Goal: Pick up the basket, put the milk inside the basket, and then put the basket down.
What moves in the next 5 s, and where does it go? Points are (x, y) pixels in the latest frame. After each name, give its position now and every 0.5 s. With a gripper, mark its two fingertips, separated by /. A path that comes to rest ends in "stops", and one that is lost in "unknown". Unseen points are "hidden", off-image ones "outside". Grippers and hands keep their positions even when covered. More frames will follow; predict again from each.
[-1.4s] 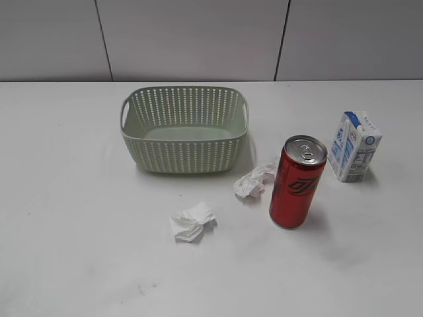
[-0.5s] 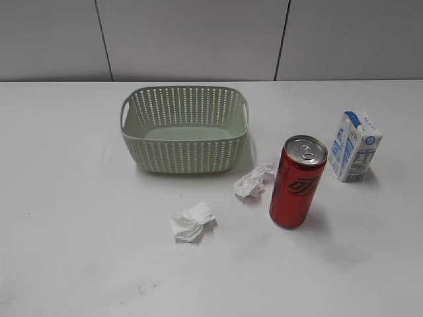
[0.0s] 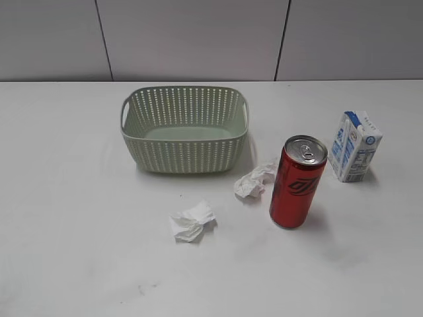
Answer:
green plastic basket: (185, 129) (185, 129) (185, 129) (185, 129) (185, 129) (185, 129) (184, 127) (181, 120) (179, 112) (169, 136) (154, 179)
robot's left gripper: outside outside outside (10, 53)/(52, 53) (89, 77)/(124, 81) (109, 116)/(141, 120) (118, 124)/(143, 126) (137, 128)/(140, 128) (132, 128)/(132, 128) (119, 110)/(119, 110) (96, 161)/(96, 161)

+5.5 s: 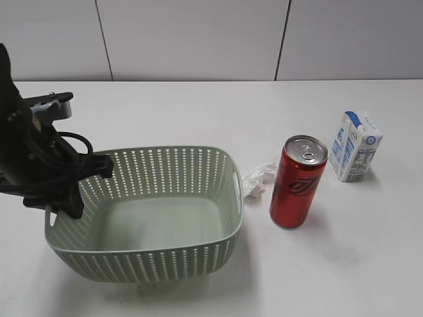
green plastic basket: (145, 213) (144, 209) (144, 207) (143, 207) (144, 206) (144, 205) (144, 205) (144, 205) (144, 205) (144, 205) (141, 212)
blue and white milk carton: (355, 146) (355, 146) (355, 146) (355, 146) (363, 125) (371, 102) (365, 88) (288, 117) (210, 146) (189, 185) (181, 205)
robot's left gripper: (76, 212)/(76, 212) (79, 205)/(79, 205) (77, 205)/(77, 205) (77, 203)/(77, 203) (77, 202)/(77, 202) (78, 201)/(78, 201) (78, 201)/(79, 201) (78, 200)/(78, 200) (78, 200)/(78, 200) (78, 200)/(78, 200) (76, 203)/(76, 203)
robot's right gripper: outside outside (364, 112)/(406, 108) (338, 137)/(373, 131) (333, 148)/(364, 143) (344, 146)/(362, 144) (366, 72)/(387, 68) (270, 36)/(293, 28) (186, 140)/(207, 128) (175, 196)/(193, 183) (160, 193)/(187, 172)

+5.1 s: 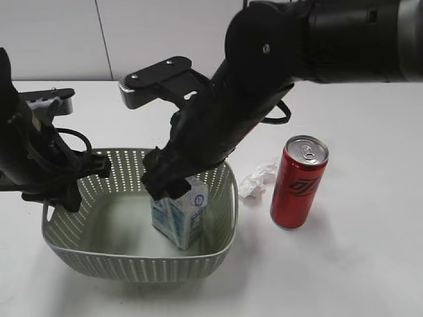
green plastic basket: (141, 214) (143, 215) (146, 217) (147, 218) (146, 220) (146, 220) (146, 219) (145, 218) (163, 148) (185, 114) (201, 126)
blue and white milk carton: (180, 207) (181, 204) (185, 205) (185, 206) (185, 207) (184, 208) (184, 207) (184, 206) (196, 136) (212, 104) (223, 118)
robot's left gripper: (75, 204)/(75, 204) (76, 208)/(76, 208) (81, 212)/(81, 212) (81, 212)/(81, 212) (80, 213)/(80, 213) (79, 214)/(79, 214) (79, 215)/(79, 215) (78, 213)/(79, 213) (95, 148)/(95, 148) (131, 104)/(131, 104) (147, 121)/(147, 121)
robot's right gripper: (157, 194)/(189, 168) (159, 139)/(195, 112) (315, 88)/(352, 80) (410, 87)/outside outside outside outside outside stops

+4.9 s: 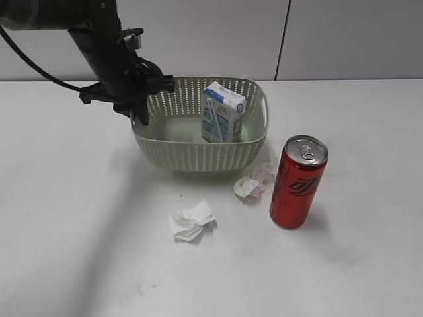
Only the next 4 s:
green plastic basket: (200, 124) (204, 133) stops
robot's left gripper: (145, 120)/(145, 120) (148, 128)/(152, 128) (118, 99)/(155, 92) (26, 72)/(68, 72) outside/(10, 86) outside outside outside outside

